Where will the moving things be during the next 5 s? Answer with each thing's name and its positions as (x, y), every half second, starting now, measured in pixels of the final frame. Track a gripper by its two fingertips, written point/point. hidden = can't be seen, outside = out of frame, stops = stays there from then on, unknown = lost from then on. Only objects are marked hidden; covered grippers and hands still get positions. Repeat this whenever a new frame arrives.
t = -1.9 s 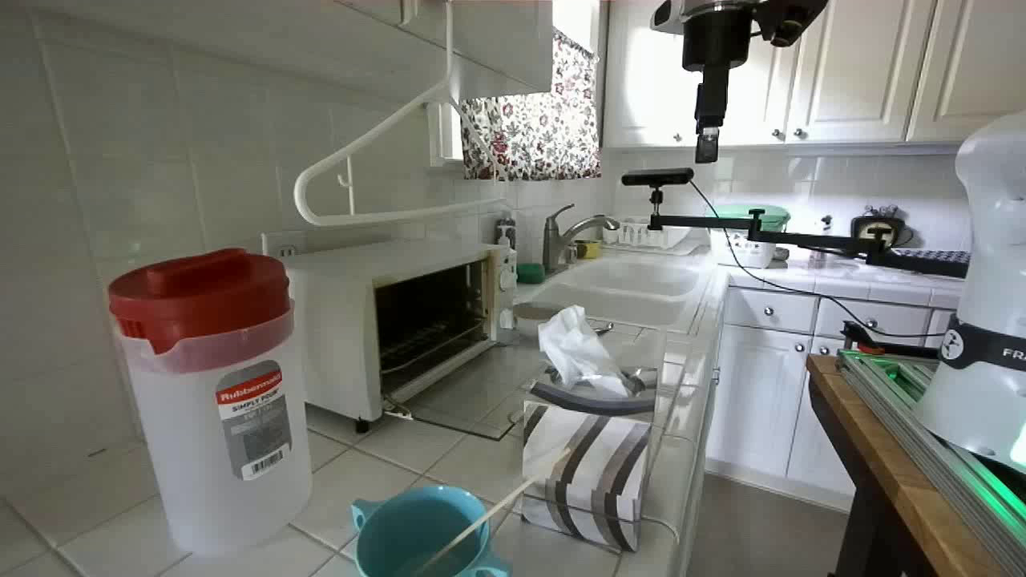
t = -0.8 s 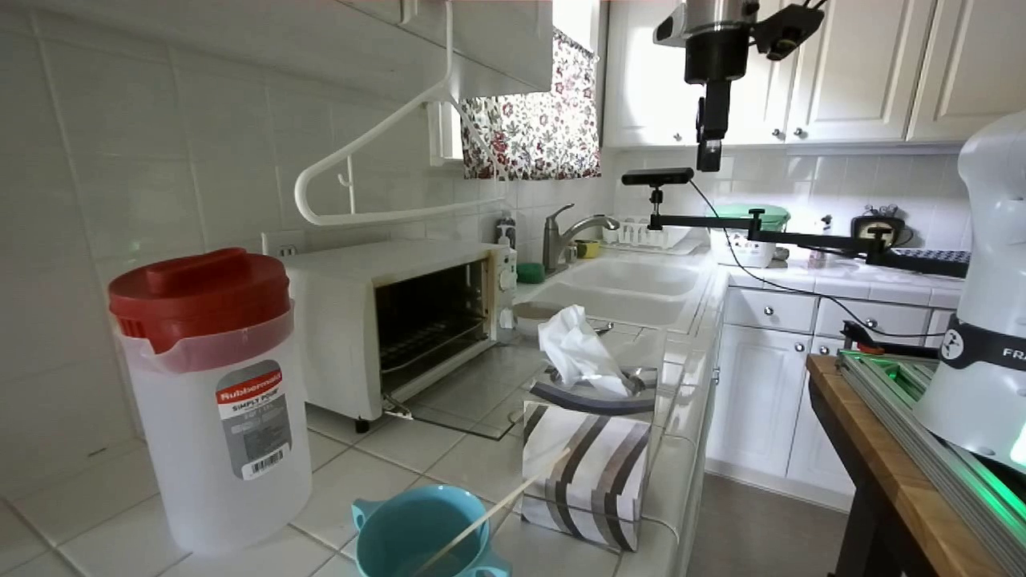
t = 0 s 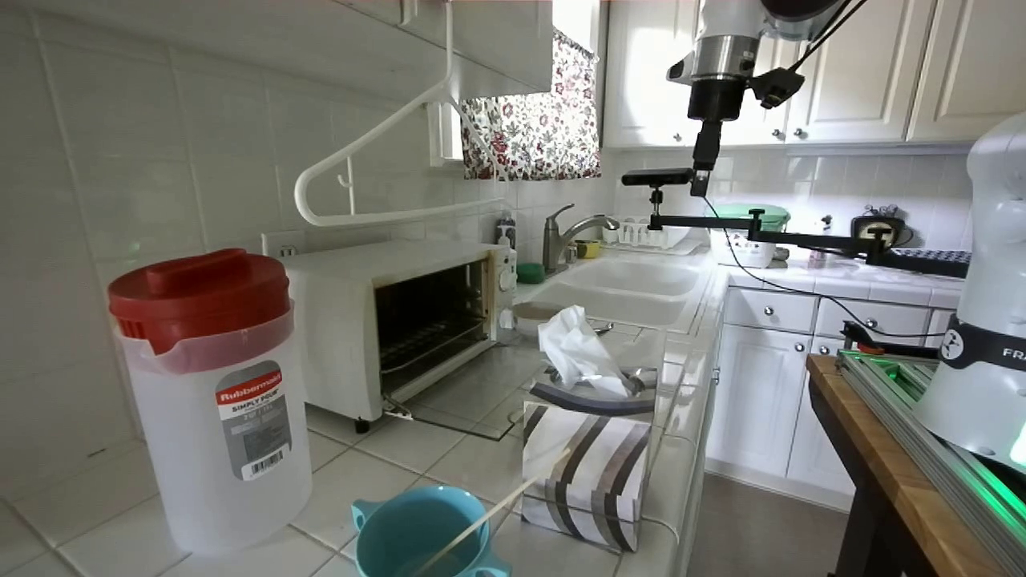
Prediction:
gripper: (696, 193)/(697, 197) (672, 184)/(682, 193) (665, 196)/(678, 209) (655, 201)/(671, 218) (619, 206)/(636, 231) (610, 221)/(633, 239) (615, 237)/(644, 251) (625, 255)/(656, 267) (621, 263)/(654, 273) (618, 282)/(654, 293) (618, 280)/(655, 292)

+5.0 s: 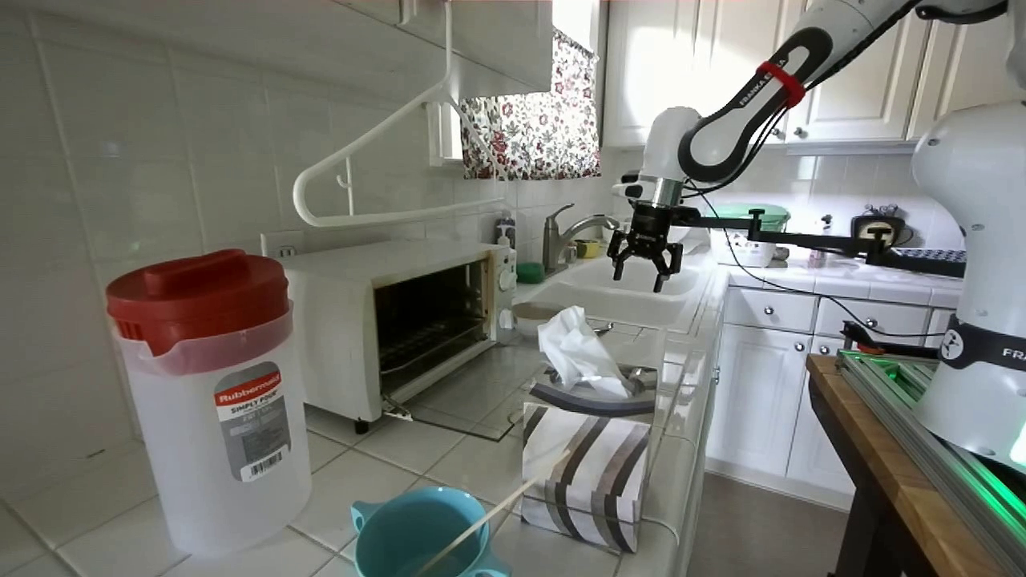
gripper: (618, 280)/(655, 292) (617, 282)/(655, 294) (610, 294)/(648, 307) (605, 299)/(642, 309) (596, 303)/(634, 309) (588, 310)/(627, 317) (592, 317)/(631, 323) (591, 314)/(630, 321) (600, 311)/(637, 317) (597, 318)/(633, 326) (592, 321)/(626, 331)

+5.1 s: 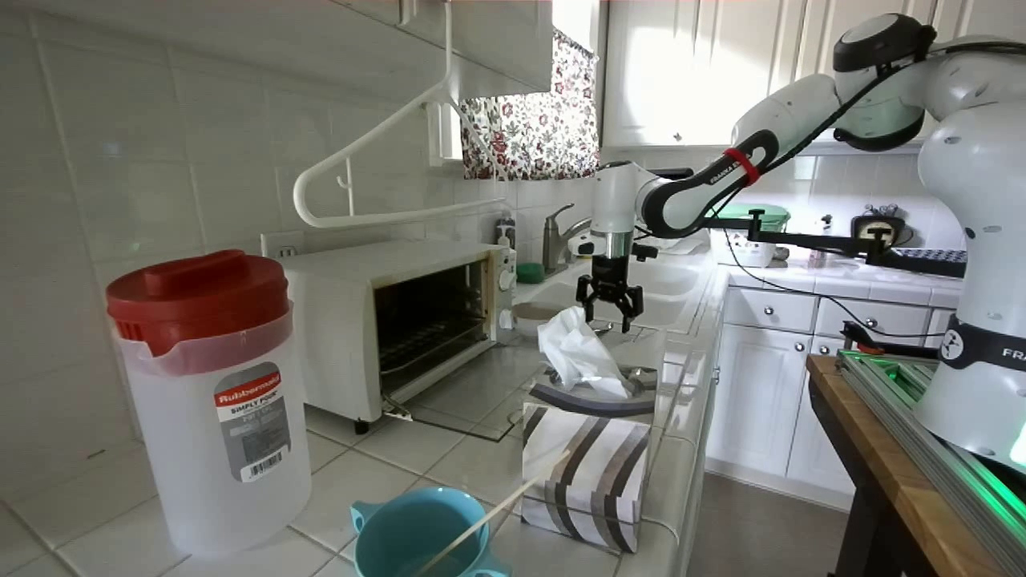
metal spoon: (590, 337) (590, 337) (590, 337) (590, 337) (590, 336) (590, 334) (598, 318) (610, 293) (621, 276) (613, 264) (595, 257)
gripper: (591, 321)/(624, 332) (585, 324)/(618, 335) (584, 326)/(613, 336) (591, 330)/(601, 333) (592, 330)/(599, 332) (592, 324)/(599, 326) (602, 314)/(610, 315) (615, 282)/(623, 282) (625, 260)/(633, 260) (619, 242)/(627, 242) (595, 232)/(602, 232)

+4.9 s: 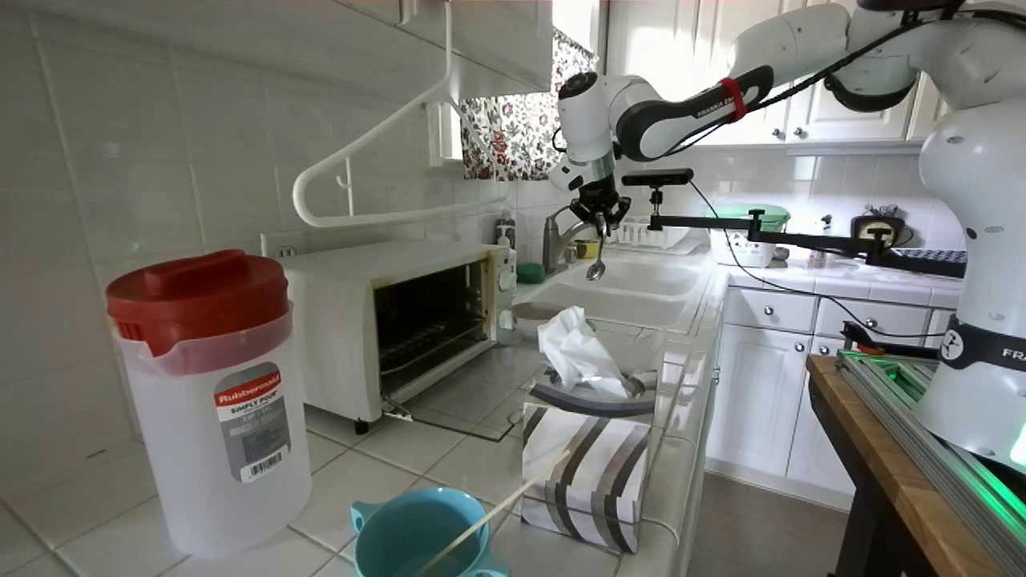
metal spoon: (600, 258) (581, 255) (563, 263) (554, 265) (546, 267) (542, 278) stops
gripper: (601, 233)/(608, 233) (581, 229)/(589, 229) (563, 237)/(570, 238) (556, 244)/(563, 245) (548, 244)/(556, 245) (543, 252)/(551, 253) (541, 256)/(549, 257) (536, 261)/(544, 262) (534, 265)/(542, 266) (536, 256)/(544, 256) (533, 255)/(541, 255)

